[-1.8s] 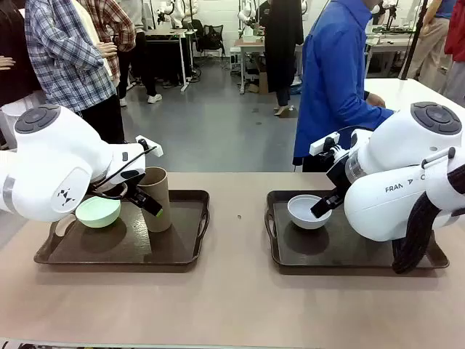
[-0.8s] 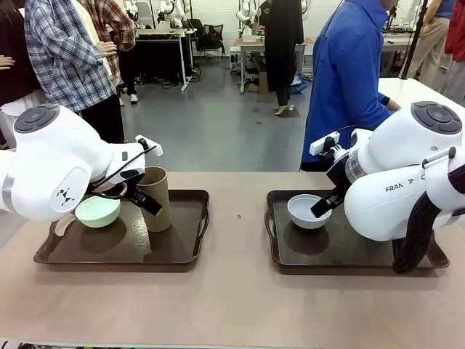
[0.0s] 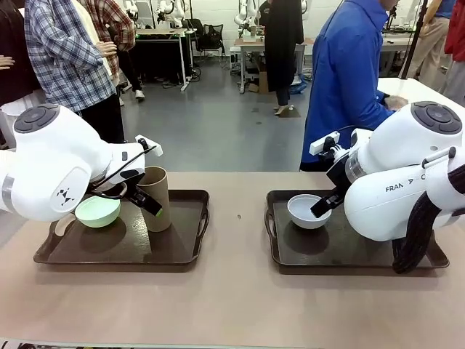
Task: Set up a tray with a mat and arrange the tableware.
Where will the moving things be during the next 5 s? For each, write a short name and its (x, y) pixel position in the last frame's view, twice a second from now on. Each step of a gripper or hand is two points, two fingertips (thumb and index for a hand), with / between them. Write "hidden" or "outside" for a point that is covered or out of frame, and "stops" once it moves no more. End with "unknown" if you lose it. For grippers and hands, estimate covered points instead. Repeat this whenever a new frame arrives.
beige cloth mat: hidden (404, 103) (381, 99) (375, 107) (365, 118) (333, 137) (314, 144) (327, 153) (336, 155) (335, 152) (330, 149)
hand on the left: (407, 103)/(412, 108) (405, 99)/(411, 104) (389, 101)/(392, 107) (376, 105)/(377, 111) (358, 112)/(356, 119) (320, 129)/(317, 138) (297, 134)/(289, 146) (307, 145)/(300, 155) (312, 149)/(307, 158) (310, 146)/(306, 155) (303, 140)/(301, 150)
hand on the right: (398, 102)/(406, 104) (400, 96)/(411, 95) (378, 89)/(389, 89) (372, 97)/(382, 99) (363, 107)/(371, 111) (343, 126)/(348, 134) (330, 133)/(337, 140) (346, 141)/(354, 148) (356, 145)/(364, 151) (357, 142)/(365, 149) (351, 139)/(358, 147)
robot's left gripper: (158, 213)/(135, 198) (154, 214)/(131, 199) (130, 216)/(103, 200) (113, 213)/(83, 199) (108, 209)/(77, 195) (87, 197)/(62, 190) (41, 175)/(48, 192) (24, 156)/(39, 185) (38, 147)/(49, 178) (32, 146)/(41, 179) (33, 147)/(41, 180)
robot's right gripper: (340, 197)/(315, 213) (341, 201)/(316, 218) (368, 217)/(338, 235) (406, 229)/(369, 245) (414, 226)/(375, 242) (451, 227)/(414, 236) outside outside outside stops

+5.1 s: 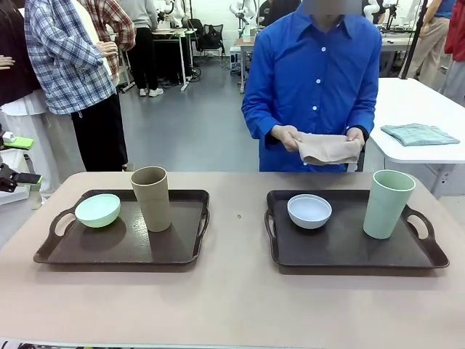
beige cloth mat: (328, 149) (315, 140) (322, 126) (320, 109) (315, 116) (311, 124) (308, 129) (312, 129) (317, 128) (320, 124) (316, 116)
hand on the left: (302, 139)/(299, 149) (289, 126)/(288, 136) (296, 114)/(297, 124) (293, 122)/(292, 134) (299, 113)/(298, 124) (305, 103)/(303, 114) (308, 97)/(305, 107) (295, 102)/(293, 111) (282, 107)/(280, 116) (265, 109)/(264, 118) (259, 95)/(258, 104)
hand on the right: (349, 139)/(357, 146) (336, 132)/(341, 142) (341, 118)/(347, 126) (341, 89)/(337, 100) (331, 91)/(329, 102) (322, 93)/(321, 105) (317, 95)/(318, 107) (334, 95)/(336, 106) (351, 95)/(353, 105) (373, 93)/(373, 103) (379, 96)/(374, 105)
robot's left gripper: (33, 148)/(41, 180) (33, 148)/(41, 180) (33, 148)/(41, 180) (33, 147)/(41, 179) (87, 118)/(76, 143) (165, 113)/(137, 128) (207, 132)/(175, 142) (198, 124)/(167, 135) (253, 123)/(218, 126) (282, 143)/(248, 140) (295, 158)/(263, 153)
robot's right gripper: outside outside outside outside outside outside outside outside (459, 145)/outside (443, 151)/(457, 170) (418, 158)/(427, 175)

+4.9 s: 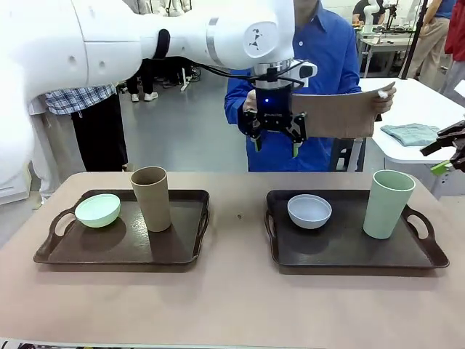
tall green cup: (387, 204) (387, 204) (387, 204) (385, 203) (383, 202) (383, 202) (379, 201) stops
beige cloth mat: (318, 114) (307, 124) (296, 135) (302, 134) (308, 134) (315, 133) (315, 133) (312, 137) (310, 138) (307, 134) (305, 130)
hand on the left: (256, 96)/(256, 105) (267, 91)/(268, 99) (278, 86)/(280, 93) (296, 81)/(296, 89) (315, 76)/(311, 84) (315, 82)/(311, 89) (320, 84)/(316, 89) (317, 89)/(312, 95) (314, 90)/(308, 96) (304, 81)/(302, 88) (299, 75)/(300, 82)
hand on the right: (385, 91)/(379, 100) (357, 119)/(352, 127) (328, 147)/(325, 154) (322, 115)/(319, 123) (315, 84)/(313, 91) (320, 83)/(318, 89) (320, 85)/(318, 92) (316, 92)/(315, 99) (312, 97)/(310, 103) (309, 102)/(306, 109) (311, 99)/(307, 106)
robot's left gripper: (294, 156)/(261, 151) (296, 158)/(263, 153) (297, 159)/(264, 154) (294, 177)/(264, 168) (297, 188)/(267, 180) (304, 188)/(275, 182) (306, 195)/(276, 189) (305, 196)/(274, 193) (301, 197)/(270, 194) (302, 204)/(271, 203) (295, 215)/(289, 215)
robot's right gripper: (422, 155)/(431, 172) (419, 162)/(430, 179) (410, 163)/(423, 181) (402, 183)/(416, 199) (394, 190)/(411, 206) (385, 193)/(402, 209) (378, 196)/(395, 212) (373, 201)/(390, 217) (373, 207)/(390, 224) (367, 206)/(384, 223) (367, 215)/(369, 217)

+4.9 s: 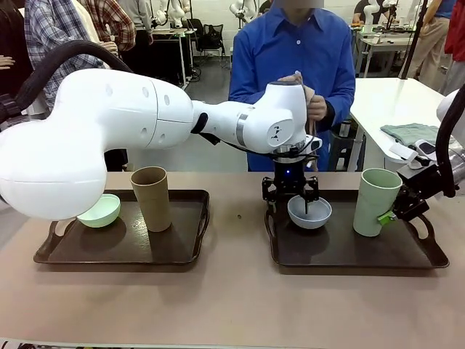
pale blue bowl: (310, 211) (310, 209) (310, 208) (316, 197) (325, 180) (324, 177) stops
tall green cup: (376, 201) (375, 201) (375, 201) (392, 183) (416, 158) (426, 150) (430, 146) stops
beige cloth mat: (305, 129) (306, 132) (305, 136) (306, 143) (309, 145) (317, 135) (331, 161) (350, 202) (363, 230) (365, 249) (364, 248)
hand on the left: (299, 74)/(301, 81) (299, 80)/(299, 86) (294, 89)/(292, 96) (279, 103)/(276, 111) (265, 114)/(261, 121) (260, 106)/(257, 113) (268, 145)/(267, 155) (282, 202)/(285, 212) (282, 230)/(283, 244) (276, 223)/(266, 239) (276, 185)/(267, 192)
hand on the right: (311, 98)/(307, 105) (310, 100)/(307, 108) (313, 104)/(314, 112) (335, 107)/(342, 114) (361, 106)/(368, 113) (387, 91)/(387, 100) (409, 133)/(412, 143) (436, 196)/(443, 205) (458, 227)/(464, 238) (440, 223)/(446, 235) (398, 188)/(407, 193)
robot's left gripper: (303, 212)/(281, 211) (296, 213)/(284, 212) (292, 210)/(290, 210) (291, 208)/(290, 208) (303, 178)/(302, 178) (298, 175)/(296, 175) stops
robot's right gripper: (366, 209)/(376, 220) (365, 209)/(375, 220) (367, 213)/(371, 217) (373, 199)/(386, 214) (404, 163)/(419, 181) (412, 155)/(428, 174) stops

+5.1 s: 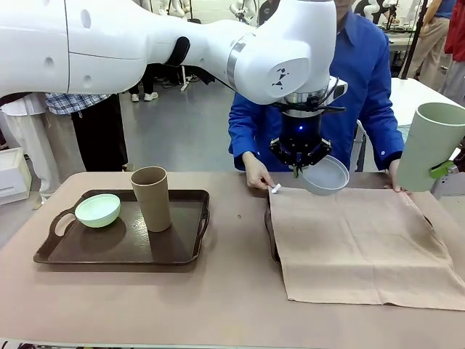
pale blue bowl: (324, 175) (324, 175) (324, 175) (324, 175) (323, 176) (323, 186) (321, 199) (318, 209) (315, 218) (313, 221) (311, 222)
tall green cup: (430, 146) (430, 146) (430, 146) (430, 146) (430, 147) (421, 163) (407, 180) (395, 192) (385, 203) stops
hand on the left: (274, 185)/(266, 189) (267, 179)/(259, 189) (262, 165)/(260, 171) (251, 167)/(247, 173) (249, 170)/(244, 177) (251, 170)/(247, 177) outside outside (333, 167)/(331, 174) (368, 145)/(365, 152) (408, 130)/(408, 136)
hand on the right: (397, 189)/(406, 192) (392, 183)/(399, 187) (351, 163)/(357, 169) (343, 164)/(347, 171) (348, 169)/(351, 176) (348, 169)/(352, 176) (341, 162)/(345, 169) (332, 151)/(335, 158) (337, 134)/(343, 137) (355, 118)/(364, 117) (374, 111)/(383, 110)
robot's left gripper: (299, 175)/(297, 175) (299, 175)/(297, 175) (299, 175)/(297, 175) (299, 175)/(297, 175) (299, 175)/(297, 175) (298, 187)/(296, 187) (299, 211)/(297, 211) (295, 217)/(294, 217) (294, 222)/(292, 222) (297, 223)/(285, 224) (305, 222)/(274, 224)
robot's right gripper: (414, 154)/(430, 173) (414, 154)/(430, 173) (414, 154)/(430, 173) (414, 154)/(430, 173) (414, 154)/(430, 173) (405, 174)/(421, 191) (391, 187)/(406, 203) (379, 201)/(393, 216) (375, 208)/(387, 225) (375, 210)/(387, 227) (392, 207)/(401, 225)

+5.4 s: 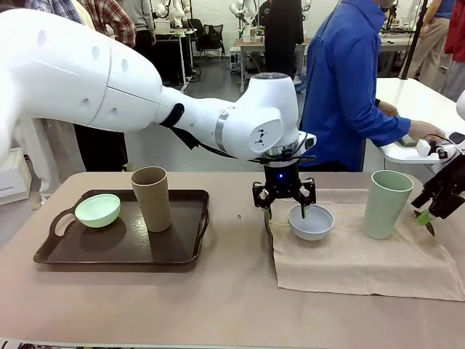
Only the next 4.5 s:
light teal cloth mat: (419, 135) (420, 133) (421, 131) (408, 102) (391, 101) (378, 120) (355, 129) (299, 134) (241, 135) (214, 134)
hand on the left: (438, 132)/(443, 137) (432, 130)/(435, 137) (422, 127)/(424, 135) (417, 99)/(419, 107) (398, 97)/(401, 106) (374, 111)/(375, 121) (342, 117)/(343, 128) (282, 121)/(280, 130) (225, 118)/(220, 126) (202, 115)/(196, 122)
hand on the right: (390, 115)/(399, 116) (398, 115)/(407, 117) (402, 116)/(411, 119) (396, 90)/(407, 91) (384, 91)/(393, 92) (370, 105)/(378, 110) (354, 113)/(361, 118) (310, 118)/(316, 124) (256, 120)/(263, 129) (227, 123)/(229, 134)
robot's left gripper: (304, 216)/(271, 217) (288, 198)/(251, 195) (263, 168)/(224, 160) (239, 123)/(196, 115) (224, 113)/(181, 108) (228, 114)/(185, 108) (227, 113)/(185, 107) (227, 113)/(185, 107) (228, 117)/(185, 113) (184, 123)/(145, 126)
robot's right gripper: (412, 206)/(416, 222) (447, 184)/(434, 194) outside/(439, 158) (458, 123)/(422, 133) outside/(436, 103) outside/(428, 108) outside/(428, 108) outside/(428, 108) outside/(428, 111) outside/(439, 143)

